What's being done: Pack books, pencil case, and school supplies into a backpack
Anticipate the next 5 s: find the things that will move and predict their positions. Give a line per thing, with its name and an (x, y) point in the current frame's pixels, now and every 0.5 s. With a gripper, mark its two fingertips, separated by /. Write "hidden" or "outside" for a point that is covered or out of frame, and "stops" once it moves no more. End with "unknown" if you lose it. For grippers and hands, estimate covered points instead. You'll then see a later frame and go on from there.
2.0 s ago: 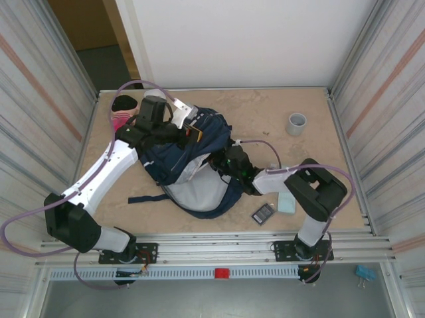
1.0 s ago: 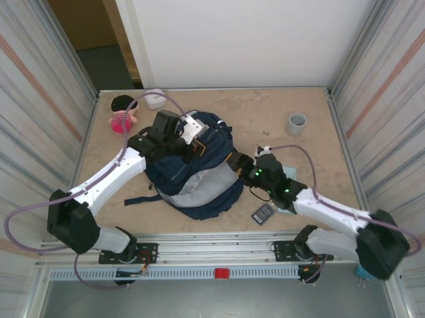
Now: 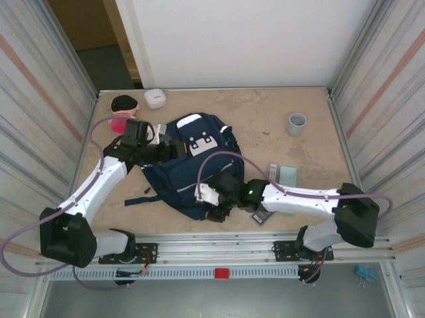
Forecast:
navy blue backpack: (195, 165) (195, 163) (197, 156) (199, 149) (202, 144) (202, 144) (200, 144) (197, 145) (197, 148) (199, 152) (199, 152)
robot's left gripper: (171, 155)/(185, 149) (167, 162)/(181, 155) (156, 170)/(170, 163) (160, 176)/(172, 172) (166, 177)/(177, 179) (175, 173)/(179, 175) (184, 173)/(184, 173) (207, 178)/(207, 178) (204, 184)/(204, 184) (198, 188)/(199, 188) (197, 189)/(198, 189)
robot's right gripper: (207, 213)/(211, 192) (200, 205)/(201, 198) (216, 183)/(216, 182) (229, 169)/(230, 168) (231, 158)/(232, 157) (231, 157)/(231, 156) (229, 155)/(230, 154) (221, 165)/(221, 164) (228, 158)/(240, 153) (235, 163)/(245, 173) (232, 161)/(240, 174)

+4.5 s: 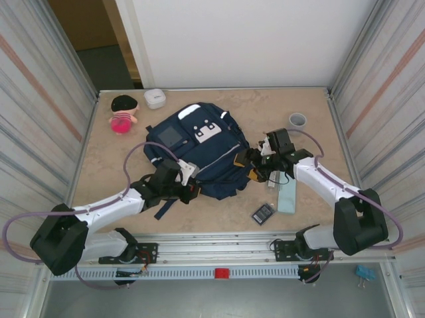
robot's left gripper: (199, 188)/(199, 188) (197, 189)/(198, 189) (197, 192)/(197, 192) (198, 195)/(198, 195) (203, 195)/(203, 196) (212, 186)/(212, 186) (215, 179)/(223, 192) (201, 175)/(206, 193) (209, 180)/(211, 197) (205, 192)/(206, 208) (211, 186)/(213, 202)
robot's right gripper: (235, 163)/(246, 173) (232, 161)/(241, 174) (233, 162)/(242, 175) (227, 157)/(236, 168) (227, 154)/(228, 155) (220, 136)/(221, 137) stops

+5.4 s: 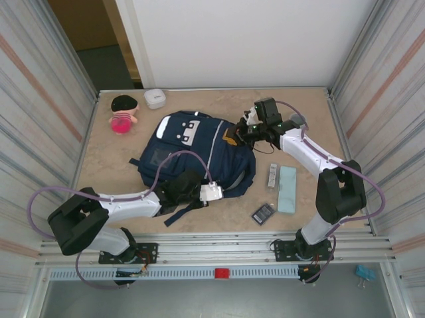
robot's left gripper: (213, 189)/(213, 190) (216, 189)/(216, 190) (216, 185)/(216, 186) (217, 185)/(217, 186) (217, 185)/(217, 186) (217, 185)/(217, 185) (217, 181)/(217, 182) (207, 183)/(209, 187) (208, 185)/(212, 198) (216, 194)/(217, 197) (218, 195)/(218, 195)
robot's right gripper: (224, 137)/(225, 137) (234, 135)/(240, 141) (246, 163)/(254, 165) (225, 187)/(233, 188) (224, 183)/(231, 184) (226, 180)/(229, 180) (232, 176)/(233, 176) (238, 176)/(239, 176) (229, 188)/(237, 190) (233, 190)/(241, 193) (226, 195)/(234, 198)

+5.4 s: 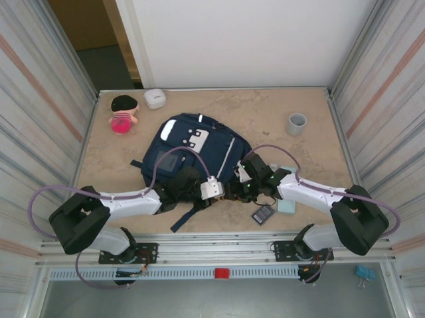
robot's right gripper: (223, 197)/(229, 198) (231, 190)/(232, 190) (237, 185)/(238, 185) (232, 192)/(232, 192) (228, 194)/(232, 194) (224, 195)/(229, 195) (223, 194)/(228, 194) (236, 186)/(237, 186) (226, 190)/(234, 190) (222, 193)/(228, 193) (222, 189)/(227, 189)

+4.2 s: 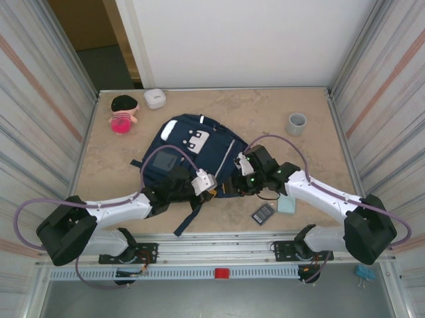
robot's left gripper: (216, 190)/(216, 190) (217, 186)/(218, 187) (218, 185)/(219, 186) (217, 185)/(218, 185) (217, 188)/(217, 188) (216, 187)/(217, 188) (216, 187)/(217, 187) (217, 182)/(217, 182) (212, 188)/(212, 190) (208, 167)/(217, 185) (212, 169)/(214, 189)
robot's right gripper: (223, 190)/(231, 190) (221, 192)/(227, 192) (225, 186)/(226, 186) (237, 178)/(237, 178) (232, 183)/(233, 183) (227, 190)/(230, 190) (224, 189)/(228, 189) (230, 182)/(230, 181) (236, 184)/(239, 184) (234, 175)/(242, 178) (234, 176)/(243, 181)

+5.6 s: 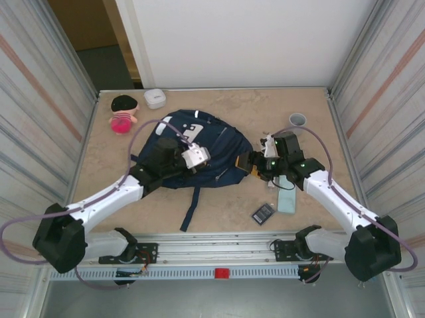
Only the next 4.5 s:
robot's left gripper: (205, 157)/(205, 157) (200, 151)/(201, 152) (197, 147)/(197, 147) (199, 147)/(200, 148) (194, 139)/(202, 153) (206, 160)/(211, 173) (204, 162)/(204, 162) (196, 173)/(196, 173) (198, 174)/(198, 174) (200, 174)/(200, 175)
robot's right gripper: (236, 163)/(247, 170) (232, 158)/(238, 162) (242, 171)/(253, 177) (225, 156)/(236, 162) (221, 144)/(222, 145) (218, 137)/(219, 138) (222, 139)/(222, 140) (219, 140)/(226, 143) (218, 172)/(229, 171) (214, 176)/(226, 169)

